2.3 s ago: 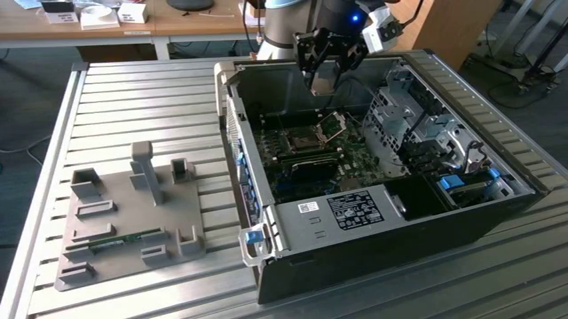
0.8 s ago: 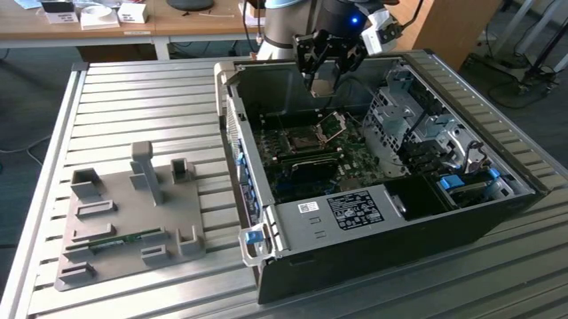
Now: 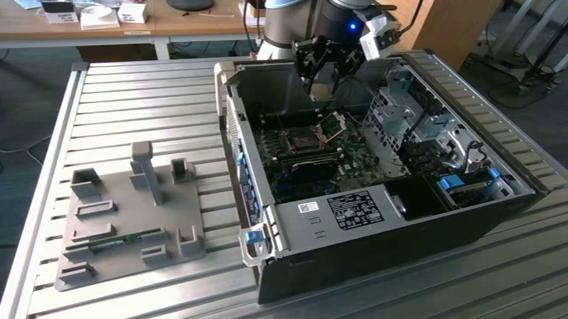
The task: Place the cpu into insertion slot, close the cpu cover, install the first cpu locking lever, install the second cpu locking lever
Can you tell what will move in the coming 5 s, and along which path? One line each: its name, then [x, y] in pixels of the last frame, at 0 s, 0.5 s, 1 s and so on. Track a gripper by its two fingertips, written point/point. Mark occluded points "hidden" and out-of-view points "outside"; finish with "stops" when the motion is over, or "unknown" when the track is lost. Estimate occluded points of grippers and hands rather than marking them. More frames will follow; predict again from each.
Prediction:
square silver CPU: [320, 92] [319, 95] [319, 97] [319, 98] [318, 99] [318, 100] [318, 100] stops
gripper: [330, 90]/[309, 92] [329, 92]/[309, 94] [328, 95]/[308, 97] [328, 97]/[307, 98] [327, 97]/[307, 99] [327, 98]/[307, 100] [327, 98]/[307, 100] stops

